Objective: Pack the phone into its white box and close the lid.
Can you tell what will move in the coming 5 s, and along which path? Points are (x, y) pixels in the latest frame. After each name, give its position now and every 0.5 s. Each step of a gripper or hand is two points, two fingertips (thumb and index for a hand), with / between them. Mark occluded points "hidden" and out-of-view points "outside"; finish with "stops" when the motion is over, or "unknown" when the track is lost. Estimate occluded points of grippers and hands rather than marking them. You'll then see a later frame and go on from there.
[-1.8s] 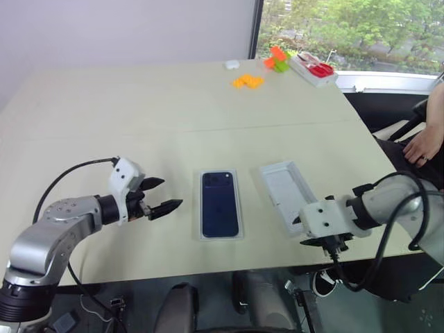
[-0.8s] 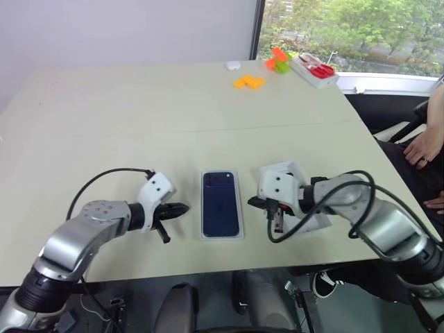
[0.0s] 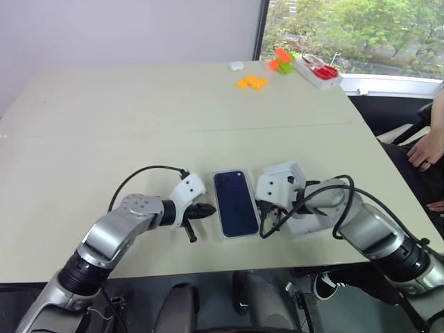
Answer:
white box lid with phone picture: (298, 198) (298, 198) (298, 198) (298, 198) (294, 182) (224, 165) (198, 189) (211, 191) (220, 195) (224, 196) (230, 196)
left gripper: (215, 208)/(216, 210) (218, 208)/(219, 209) (213, 199)/(215, 200) (215, 215)/(216, 217) (205, 202)/(206, 204) (176, 180)/(178, 182) (169, 175)/(170, 176) (197, 184)/(198, 186) (218, 188)/(218, 190) (193, 195)/(194, 197) (203, 204)/(205, 206)
right gripper: (257, 201)/(256, 204) (262, 196)/(260, 206) (275, 190)/(263, 203) (284, 192)/(268, 203) (279, 185)/(271, 187) (218, 159)/(212, 157) (196, 175)/(190, 172) (229, 167)/(224, 164) (261, 165)/(245, 170) (259, 177)/(254, 180) (253, 182)/(252, 185)

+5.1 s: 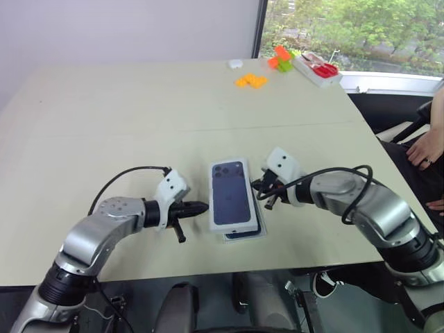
white box lid with phone picture: (232, 196) (234, 199) (236, 201) (236, 201) (237, 200) (238, 201) (238, 202) (237, 204) (240, 204) (244, 205) (246, 205)
left gripper: (207, 205)/(209, 207) (215, 214)/(216, 216) (214, 214)/(216, 215) (213, 209)/(214, 210) (213, 209)/(215, 211) (214, 210)/(216, 211) (215, 205)/(216, 207) (215, 197)/(217, 199) (227, 181)/(229, 183) (225, 181)/(226, 183) (191, 192)/(193, 194)
right gripper: (252, 183)/(250, 185) (254, 188)/(252, 190) (257, 196)/(256, 198) (258, 201)/(257, 203) (259, 203)/(258, 205) (260, 206)/(259, 208) (261, 205)/(260, 206) (263, 202)/(262, 204) (253, 224)/(253, 226) (257, 222)/(256, 224) (259, 189)/(257, 191)
human hand on the left: (407, 153)/(409, 160) (405, 154)/(407, 160) (405, 153)/(407, 160) (404, 153)/(407, 160) (404, 153)/(407, 160) (404, 153)/(407, 160) (405, 154)/(407, 160) (405, 154)/(407, 160) (407, 156)/(409, 163) (411, 161)/(413, 167) (414, 162)/(417, 168)

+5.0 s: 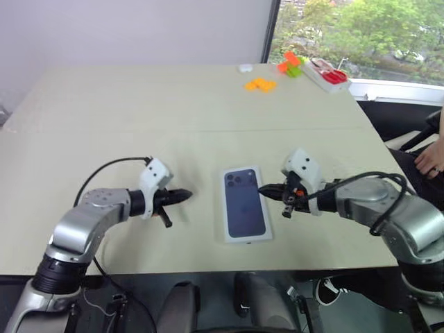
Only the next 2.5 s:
left gripper: (191, 192)/(193, 194) (217, 211)/(219, 212) (210, 199)/(212, 201) (187, 182)/(189, 184) (164, 165)/(166, 168) (134, 169)/(135, 171)
right gripper: (259, 189)/(257, 191) (263, 194)/(262, 196) (266, 200)/(264, 203) (275, 184)/(274, 186) (284, 168)/(283, 170) (296, 162)/(295, 164)

